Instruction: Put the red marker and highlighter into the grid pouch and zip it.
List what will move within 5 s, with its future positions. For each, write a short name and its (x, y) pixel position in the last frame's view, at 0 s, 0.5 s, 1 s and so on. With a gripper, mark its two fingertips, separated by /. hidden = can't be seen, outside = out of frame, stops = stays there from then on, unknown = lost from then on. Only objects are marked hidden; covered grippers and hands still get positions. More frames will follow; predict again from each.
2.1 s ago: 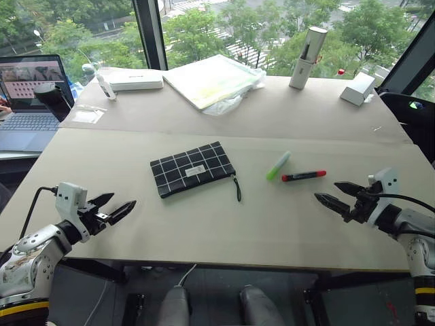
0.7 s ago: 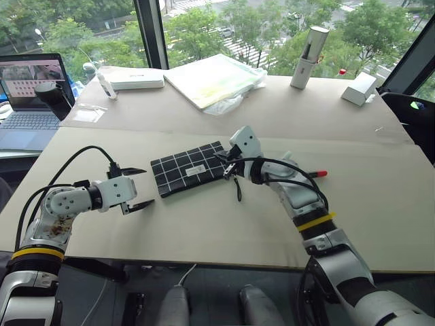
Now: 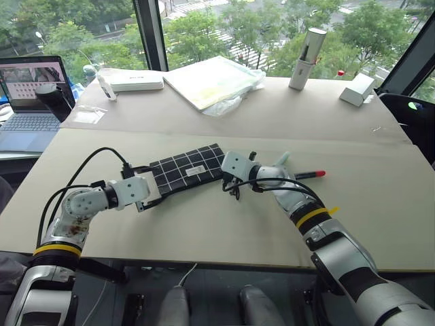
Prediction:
black grid pouch: (192, 170) (192, 170) (192, 167) (188, 158) (195, 157) (196, 157) (199, 159) (202, 160) (202, 159) (206, 163) (205, 163)
left gripper: (160, 166)/(168, 195) (172, 167)/(179, 191) (181, 182)/(181, 184) (175, 175)/(176, 177) (180, 174)/(181, 177) (182, 174)/(183, 177) (184, 174)/(185, 177) (186, 174)/(186, 177) (181, 173)/(182, 176) (176, 171)/(176, 175) (174, 171)/(175, 174)
right gripper: (224, 171)/(223, 184) (223, 170)/(224, 182) (220, 167)/(224, 173) (239, 143)/(228, 152) (240, 161)/(229, 169) (225, 164)/(222, 167) (209, 173)/(207, 176) (198, 178)/(193, 185) (247, 168)/(237, 186) (295, 162)/(286, 179) (297, 172)/(290, 186)

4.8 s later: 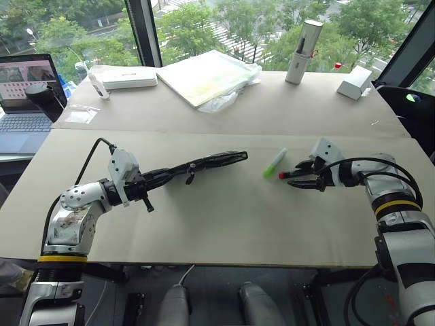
red and black marker: (301, 173) (311, 188) (285, 173) (256, 163) (253, 163) (260, 167) (260, 163) hidden hidden hidden hidden
left gripper: (176, 171)/(177, 175) (172, 170)/(173, 174) (176, 173)/(177, 176) (181, 176)/(182, 179) (184, 179)/(185, 182) (184, 178)/(185, 182) (184, 177)/(185, 181) (184, 179)/(185, 182) stops
right gripper: (295, 166)/(287, 183) (299, 180)/(295, 190) (270, 167)/(269, 176) (241, 159)/(241, 168) (237, 159)/(237, 167) (242, 162)/(243, 170) (242, 159)/(243, 167) (210, 164)/(211, 172) (194, 174)/(196, 182) (219, 148)/(217, 169) (274, 131)/(260, 143)

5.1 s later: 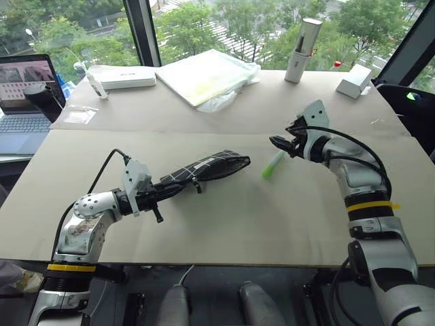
green highlighter: (276, 164) (276, 164) (276, 164) hidden (281, 165) (271, 141) (260, 147) (256, 165) (251, 173) (241, 172) (238, 162)
right gripper: (285, 129)/(269, 138) (284, 145)/(263, 148) (282, 154)/(263, 157) (284, 161)/(268, 163) (283, 166)/(277, 167) (274, 141)/(268, 147) (262, 142)/(258, 151) (256, 158)/(255, 169) (250, 166)/(250, 177) (237, 167)/(237, 177) (233, 155)/(234, 167)

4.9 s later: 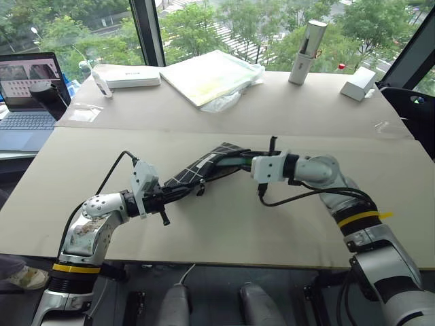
black grid pouch: (207, 167) (209, 167) (212, 167) (214, 171) (215, 171) (215, 171) (215, 172) (215, 172) (215, 172) (214, 174) (215, 170)
right gripper: (233, 156)/(234, 166) (234, 151)/(234, 171) (235, 147)/(235, 175) (231, 164)/(222, 182) (212, 179)/(202, 194) (209, 185)/(206, 188) (220, 190)/(214, 196) (216, 189)/(206, 201) (208, 186)/(200, 199) (213, 194)/(209, 199) (257, 176)/(255, 179)

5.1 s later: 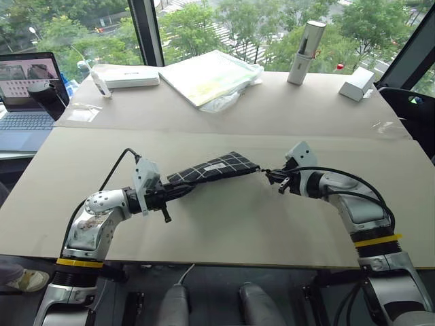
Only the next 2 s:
black grid pouch: (215, 169) (218, 172) (230, 175) (241, 180) (245, 182)
left gripper: (194, 185)/(195, 188) (196, 188)/(197, 191) (206, 182)/(209, 191) (206, 170)/(214, 190) (196, 160)/(211, 178)
right gripper: (268, 171)/(266, 175) (295, 186)/(284, 196) (319, 191)/(307, 203) (324, 187)/(311, 199) (327, 181)/(313, 192)

